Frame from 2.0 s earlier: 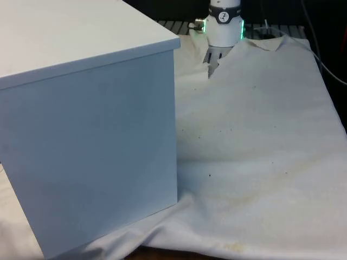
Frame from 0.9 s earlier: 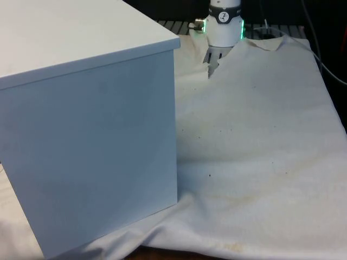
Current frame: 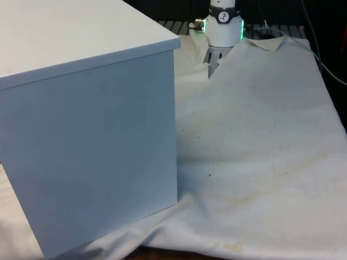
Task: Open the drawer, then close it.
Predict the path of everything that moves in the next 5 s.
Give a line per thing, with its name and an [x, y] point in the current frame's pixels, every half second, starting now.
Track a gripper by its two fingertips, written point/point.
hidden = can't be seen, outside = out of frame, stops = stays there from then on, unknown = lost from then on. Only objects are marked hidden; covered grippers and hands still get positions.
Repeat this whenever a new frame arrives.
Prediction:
black robot gripper: [194, 5]/[237, 10] [188, 10]/[233, 16] [183, 13]/[227, 20] [178, 17]/[220, 26] [173, 24]/[214, 34] [165, 23]/[205, 34] [158, 25]/[196, 37] [152, 27]/[189, 40] [146, 28]/[182, 43] [142, 32]/[175, 47] [144, 38]/[165, 49]

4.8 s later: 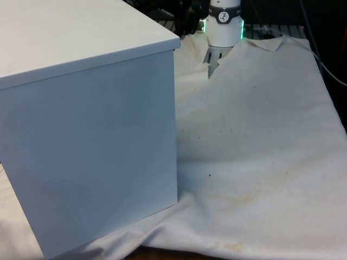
white drawer: hidden hidden hidden hidden [124, 47] [140, 45] [158, 43] [173, 43] [175, 47] [177, 51] [177, 51]
black robot gripper: [142, 37]/[170, 51] [147, 39]/[158, 46] [152, 38]/[161, 43] [157, 36]/[163, 40] [167, 35]/[171, 37] [182, 33]/[186, 35] [200, 32]/[204, 34] [214, 30]/[221, 33] [210, 28]/[228, 35] [207, 25]/[235, 36] [226, 33]/[254, 42]

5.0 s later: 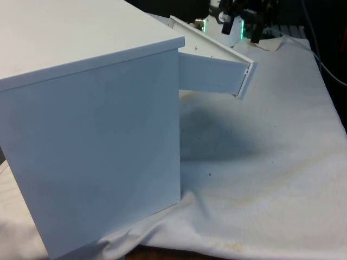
white drawer: [177, 51] [177, 51] [177, 51] [177, 51] [177, 51] [177, 51] [176, 50] [171, 48] [166, 46] [158, 44] [141, 44]
black robot gripper: [226, 33]/[254, 42] [236, 44]/[264, 52] [243, 54]/[257, 59] [245, 56]/[251, 58] [238, 52]/[242, 54] [228, 47]/[232, 49] [219, 41]/[223, 43] [211, 34]/[215, 37] [203, 28]/[207, 31] [193, 22]/[197, 25] [177, 21]/[181, 24]

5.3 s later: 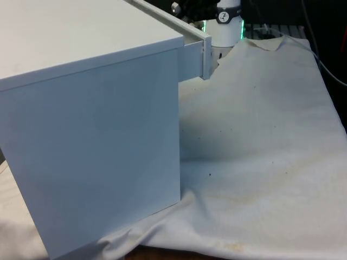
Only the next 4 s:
white drawer: [131, 43] [115, 46] [106, 48] hidden hidden hidden hidden hidden hidden
black robot gripper: [167, 19]/[171, 23] [152, 21]/[156, 25] [140, 23]/[144, 26] [136, 24]/[140, 27] [141, 20]/[145, 24] [154, 14]/[157, 18] [166, 10]/[169, 13] [179, 12]/[182, 16] [188, 19]/[192, 22]

